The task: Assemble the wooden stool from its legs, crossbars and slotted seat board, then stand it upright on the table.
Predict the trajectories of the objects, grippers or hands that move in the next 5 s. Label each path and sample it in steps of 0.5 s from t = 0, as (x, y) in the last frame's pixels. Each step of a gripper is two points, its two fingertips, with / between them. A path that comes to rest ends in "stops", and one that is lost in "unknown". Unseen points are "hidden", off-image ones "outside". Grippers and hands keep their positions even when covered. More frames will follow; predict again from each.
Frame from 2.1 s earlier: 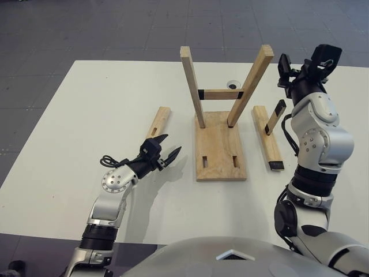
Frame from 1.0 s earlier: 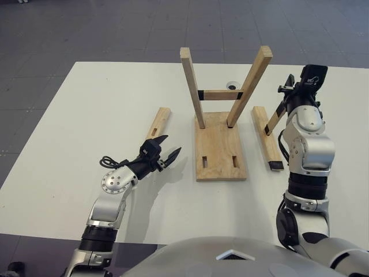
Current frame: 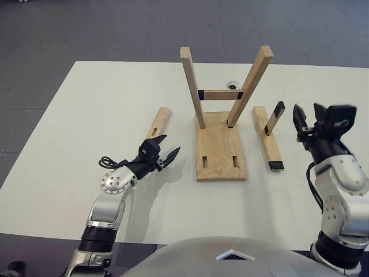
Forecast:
wooden leg with crossbar: (270, 133) (270, 133) (270, 133) (293, 91) (315, 49) (271, 22) (212, 38) (194, 43) (186, 45) (183, 55) (189, 98)
left gripper: (167, 135)/(180, 147) (163, 123)/(176, 136) (165, 123)/(179, 135) (158, 89)/(171, 96) (150, 55)/(163, 57) (174, 41)/(181, 40) (188, 53)/(195, 53) (192, 56)/(196, 55) (193, 56)/(193, 55) (194, 64)/(193, 65) (188, 107)/(197, 121)
right gripper: (296, 104)/(315, 103) (265, 150)/(287, 148) (261, 145)/(283, 145) (278, 112)/(299, 113) (294, 78)/(316, 81) (262, 50)/(285, 46) (215, 85)/(232, 76) (205, 98)/(220, 87) (204, 105)/(218, 93) (210, 115)/(222, 101) (242, 134)/(246, 122)

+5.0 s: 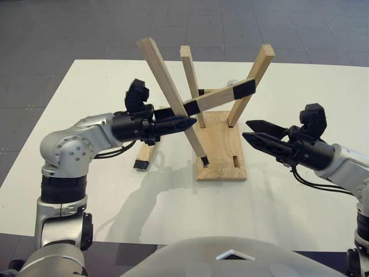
wooden stool seat with two joined legs: (223, 120) (223, 120) (223, 120) (223, 120) (222, 119) (221, 117) (221, 115) (220, 113) (218, 111) stops
wooden leg with crossbar: (189, 98) (204, 117) (208, 123) (208, 126) (210, 129) (212, 133) (214, 137) (215, 138) (214, 135) stops
left gripper: (188, 107)/(197, 121) (201, 122)/(207, 137) (204, 126)/(210, 143) (204, 129)/(210, 145) (206, 130)/(211, 147) (208, 133)/(213, 149) (210, 136)/(214, 152) (209, 135)/(214, 154) (204, 127)/(212, 154) (152, 136)/(169, 152) (137, 146)/(153, 153)
right gripper: (242, 134)/(246, 122) (244, 163)/(251, 152) (242, 166)/(249, 155) (240, 168)/(247, 157) (238, 169)/(246, 159) (238, 170)/(246, 160) (237, 171)/(246, 161) (237, 173)/(245, 162) stops

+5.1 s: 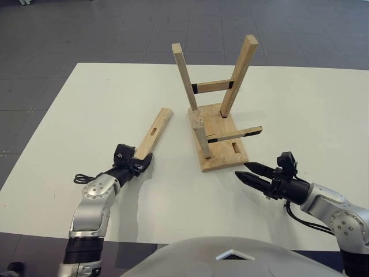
wooden stool seat with two joined legs: (217, 111) (217, 111) (217, 111) (217, 111) (217, 111) (217, 111) (217, 111) (217, 111) (217, 111) (217, 111) (219, 95)
wooden leg with crossbar: (213, 134) (213, 134) (213, 134) (213, 134) (213, 134) (213, 134) (213, 134) (213, 134) (213, 134) (213, 134) (190, 104)
slotted wooden leg: (151, 138) (141, 119) (133, 29) (186, 23) (223, 38) (231, 41) (237, 43) (263, 63) (290, 82) (317, 101) (283, 127)
left gripper: (136, 148)/(152, 153) (128, 134)/(143, 137) (121, 40)/(141, 45) (159, 42)/(176, 52) (186, 61)/(198, 76) (189, 66)/(199, 83) (192, 69)/(202, 86) (193, 98)/(203, 115) (195, 126)/(204, 144) (196, 155)/(205, 173) (177, 130)/(190, 143)
right gripper: (235, 173)/(243, 164) (236, 168)/(245, 159) (291, 111)/(304, 101) (282, 61)/(284, 52) (236, 59)/(228, 52) (236, 45)/(232, 54) (218, 40)/(213, 36) (240, 65)/(239, 60) (263, 89)/(265, 84) (285, 114)/(291, 108) (255, 140)/(262, 133)

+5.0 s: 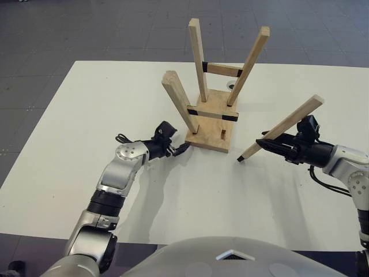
wooden stool seat with two joined legs: (219, 95) (219, 93) (219, 94) (222, 95) (225, 100) (224, 104) (220, 106) (219, 104) (218, 102) (217, 98) (218, 97)
wooden leg with crossbar: (190, 104) (187, 100) (188, 100) (198, 105) (197, 109) (194, 113) (189, 116) (187, 113) (184, 107) (182, 98) (182, 95)
slotted wooden leg: (283, 127) (259, 107) (251, 113) (264, 111) (265, 119) (261, 126) (253, 128) (248, 126) (242, 121) (234, 114) (233, 111)
left gripper: (177, 130)/(190, 143) (168, 125)/(182, 138) (170, 127)/(184, 140) (171, 130)/(185, 143) (172, 130)/(185, 143) (171, 129)/(185, 142) (170, 129)/(184, 142) (170, 129)/(183, 142) (142, 107)/(161, 119) (167, 54)/(184, 71) (207, 47)/(216, 65)
right gripper: (255, 140)/(262, 133) (232, 121)/(239, 110) (227, 129)/(236, 113) (238, 127)/(246, 112) (239, 135)/(246, 119) (235, 142)/(243, 125) (229, 144)/(238, 127) (225, 141)/(235, 125) (221, 138)/(231, 121) (215, 130)/(226, 116) (214, 128)/(225, 114)

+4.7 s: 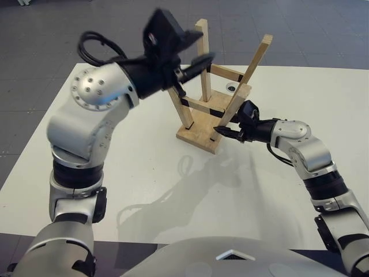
wooden stool seat with two joined legs: (217, 97) (218, 97) (219, 97) (220, 97) (221, 96) (221, 98) (221, 100) (222, 110) (222, 110) (220, 105) (219, 102)
wooden leg with crossbar: (182, 95) (182, 94) (183, 94) (183, 93) (184, 93) (186, 98) (186, 102) (197, 121) (197, 121) (201, 120) (205, 119)
slotted wooden leg: (232, 111) (233, 112) (233, 112) (234, 113) (234, 113) (238, 115) (240, 118) (259, 130) (259, 130) (262, 122) (265, 115)
left gripper: (203, 33)/(215, 54) (209, 56)/(217, 72) (215, 78)/(219, 89) (221, 100)/(220, 106) (142, 65)/(146, 70) (163, 86)/(167, 92) (157, 106)/(160, 110) (160, 109)/(163, 113) (170, 123)/(172, 128) (180, 130)/(182, 134) (186, 133)/(188, 137)
right gripper: (213, 128)/(225, 114) (214, 128)/(226, 114) (215, 129)/(226, 115) (216, 129)/(227, 116) (215, 129)/(227, 116) (218, 131)/(230, 117) (220, 136)/(232, 120) (235, 149)/(244, 132) (243, 163)/(247, 142) (249, 138)/(261, 122) (255, 118)/(273, 107)

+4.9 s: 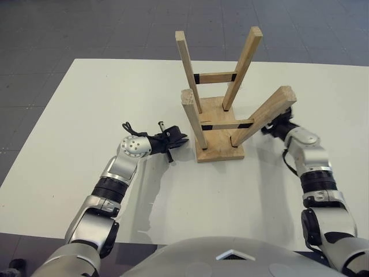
wooden stool seat with two joined legs: (219, 102) (219, 102) (219, 102) (221, 101) (223, 101) (223, 101) (222, 100) (219, 99) (219, 99) (216, 96) (214, 93)
wooden leg with crossbar: (205, 119) (205, 119) (205, 119) (203, 117) (202, 115) (202, 115) (203, 116) (204, 117) (203, 117) (202, 113) (210, 110)
slotted wooden leg: (265, 115) (265, 115) (265, 115) (264, 117) (264, 118) (264, 118) (264, 117) (263, 114) (263, 114) (259, 108) (264, 99)
left gripper: (187, 135)/(189, 139) (182, 124)/(184, 128) (176, 114)/(179, 117) (177, 116)/(180, 119) (166, 71)/(172, 73) (169, 0)/(179, 0) (208, 12)/(215, 13) (206, 44)/(211, 47) (167, 91)/(170, 93) (179, 130)/(182, 132) (173, 128)/(175, 129)
right gripper: (255, 118)/(273, 107) outside outside outside (264, 40)/(284, 35) (286, 90)/(304, 85) (265, 115)/(283, 106) (261, 123)/(277, 116) (243, 152)/(256, 145) (228, 137)/(242, 133) (235, 123)/(248, 120)

